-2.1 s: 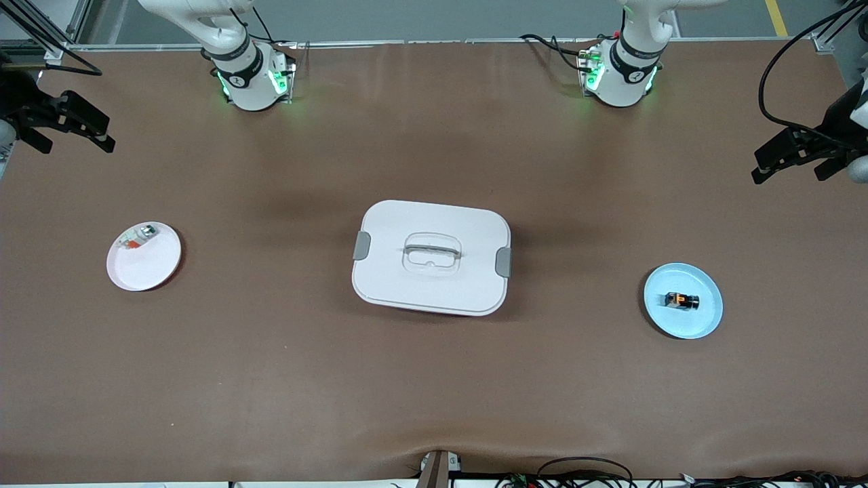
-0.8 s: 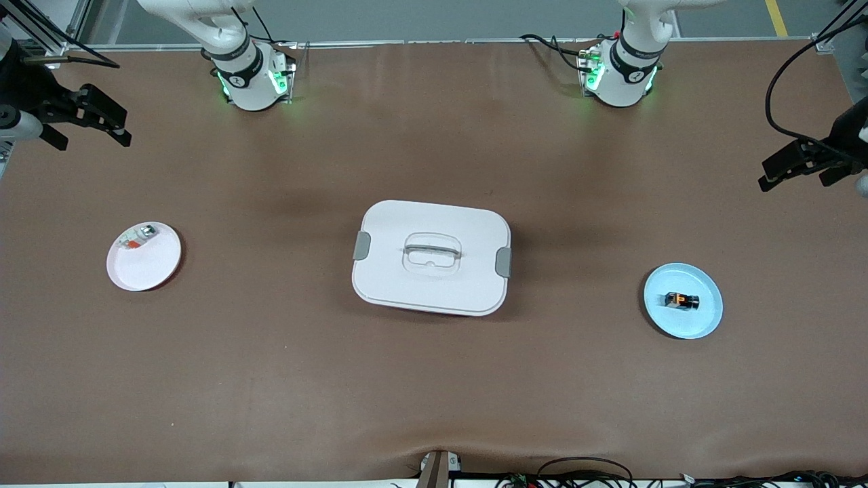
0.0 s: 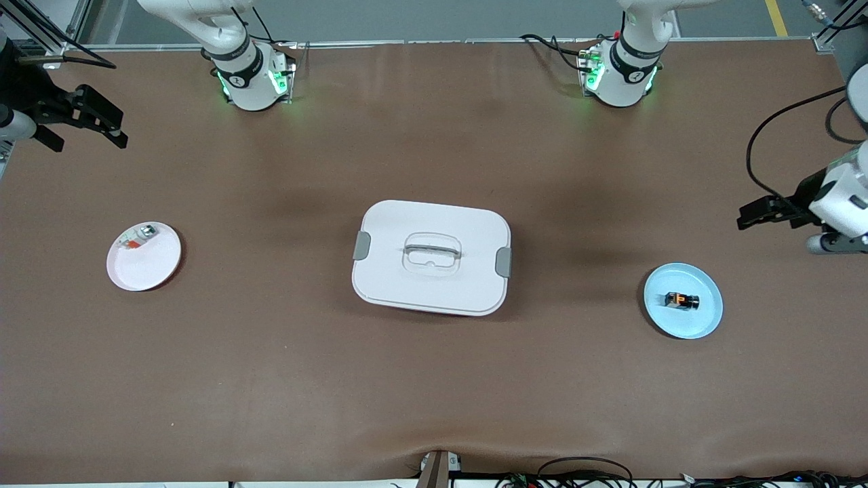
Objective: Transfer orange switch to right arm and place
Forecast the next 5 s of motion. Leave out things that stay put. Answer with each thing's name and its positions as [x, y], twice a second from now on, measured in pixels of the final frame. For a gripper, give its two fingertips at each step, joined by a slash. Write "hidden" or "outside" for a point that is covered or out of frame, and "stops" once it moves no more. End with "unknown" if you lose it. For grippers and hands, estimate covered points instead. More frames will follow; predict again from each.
robot's left gripper: [741, 226]/[789, 224] [714, 247]/[757, 251] [693, 277]/[733, 280] [678, 289]/[717, 292] [667, 295]/[705, 299] [661, 298]/[698, 302] [662, 301]/[699, 304] [664, 303]/[702, 307] [664, 303]/[701, 306] [663, 303]/[700, 306] [666, 305]/[694, 306]

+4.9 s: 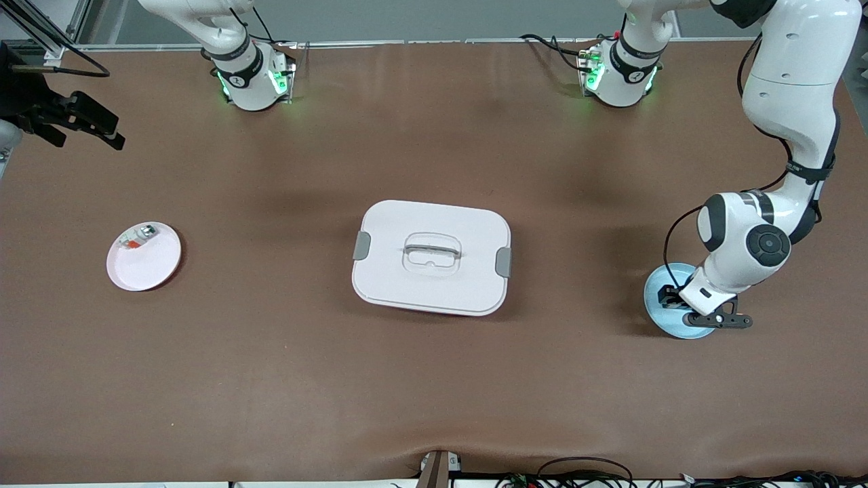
orange and black switch: [681, 300] [679, 300] [697, 284] [705, 265] [661, 243] [616, 221] [562, 207] [502, 211] [446, 214] [409, 216] [393, 216]
robot's left gripper: [666, 305]/[694, 306] [669, 307]/[697, 308] [689, 293]/[719, 293] [696, 272]/[729, 272] [680, 245]/[715, 242] [606, 226]/[639, 218] [552, 216]/[584, 203] [493, 220]/[519, 200] [438, 229]/[458, 205] [394, 230]/[410, 204] [386, 232]/[398, 204]
robot's right gripper: [65, 142]/[120, 145] [62, 140]/[116, 143] [62, 140]/[116, 143] [57, 139]/[111, 143] [54, 144]/[108, 148] [70, 175]/[120, 180] [90, 202]/[136, 209] [134, 216]/[171, 219] [185, 197]/[211, 200] [242, 185]/[263, 184] [301, 191]/[321, 184]

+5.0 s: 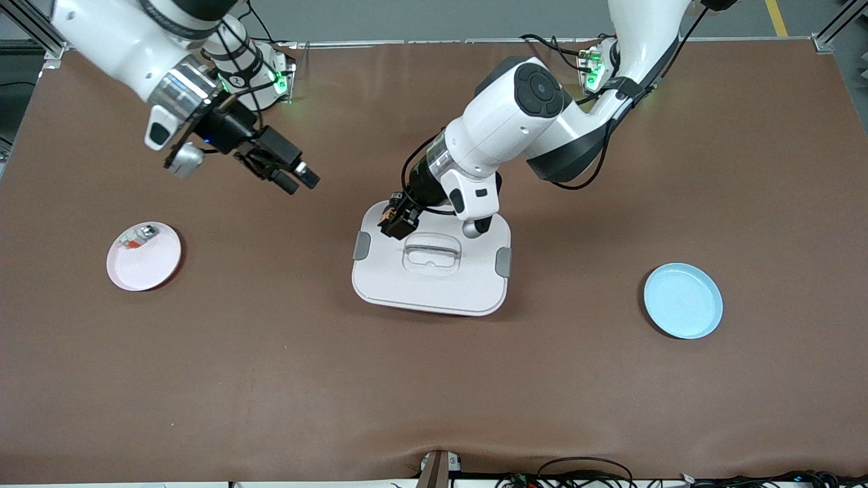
orange and black switch: [393, 216] [393, 216] [393, 216] [395, 216] [397, 219] [394, 217] [393, 217] [393, 217] [392, 218] [385, 225] [354, 241]
robot's right gripper: [297, 191]/[317, 185] [318, 203]/[346, 191] [348, 221]/[376, 209] [372, 227]/[398, 211] [375, 231]/[402, 211] [378, 235]/[405, 216] [379, 236]/[404, 217] [391, 234]/[405, 223] [393, 233]/[404, 224] [390, 241]/[401, 232] [358, 259]/[371, 249]

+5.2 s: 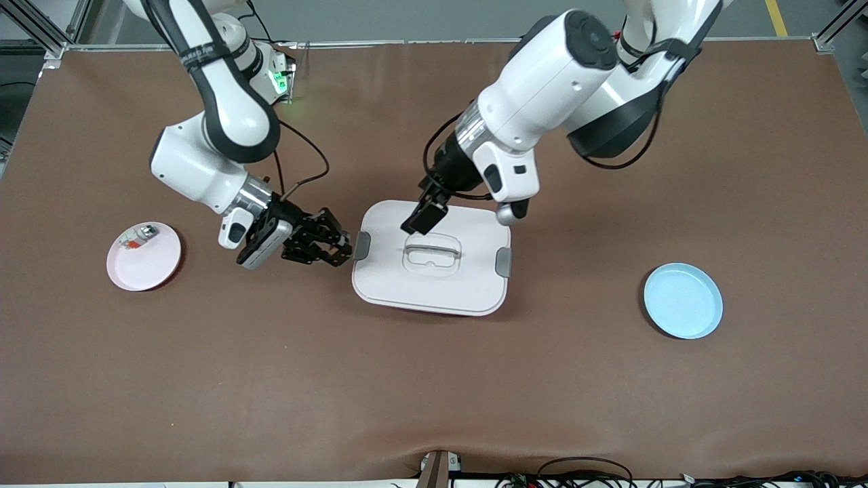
orange and black switch: [339, 248] [289, 248] [237, 243] [185, 237] [145, 236] [144, 246] [145, 254] stops
robot's left gripper: [405, 229]/[420, 190] [494, 218]/[514, 179] [579, 212]/[611, 182] [648, 208]/[691, 193] [728, 206]/[780, 205] [724, 204]/[777, 205] [718, 190]/[773, 191] [728, 192]/[784, 192] [728, 195]/[783, 195] [726, 194]/[783, 195] [735, 194]/[791, 195]
robot's right gripper: [341, 262]/[353, 251] [291, 260]/[303, 249] [241, 249]/[252, 237] [181, 238]/[190, 224] [152, 242]/[158, 228] [153, 254]/[158, 240] [155, 261]/[159, 247] [153, 266]/[158, 253] [149, 274]/[157, 247] [141, 277]/[151, 244] [133, 269]/[150, 235]

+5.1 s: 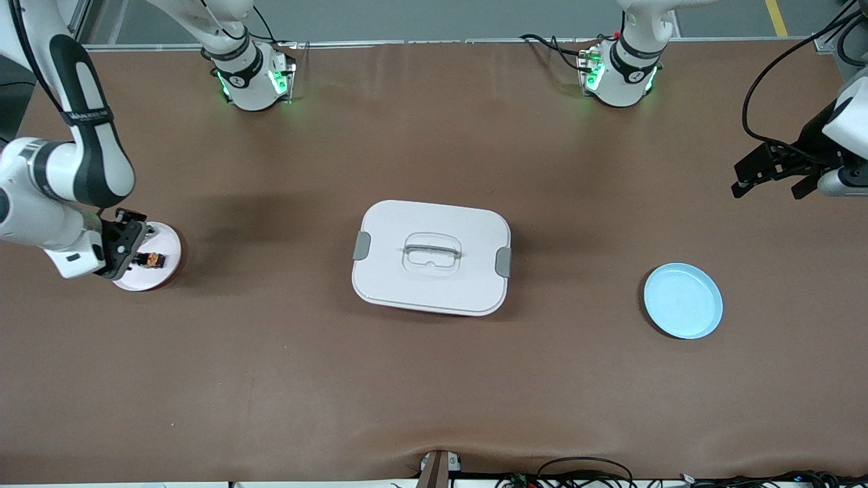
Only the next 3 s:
robot's left gripper: [736, 194]/[791, 195] [736, 196]/[791, 197] [736, 196]/[791, 197] [738, 194]/[797, 196] [747, 191]/[808, 193] stops
robot's right gripper: [127, 266]/[146, 232] [90, 240]/[124, 210] [80, 219]/[124, 196] [90, 205]/[138, 195] [81, 202]/[130, 199] [38, 183]/[94, 185] [31, 166]/[88, 170]

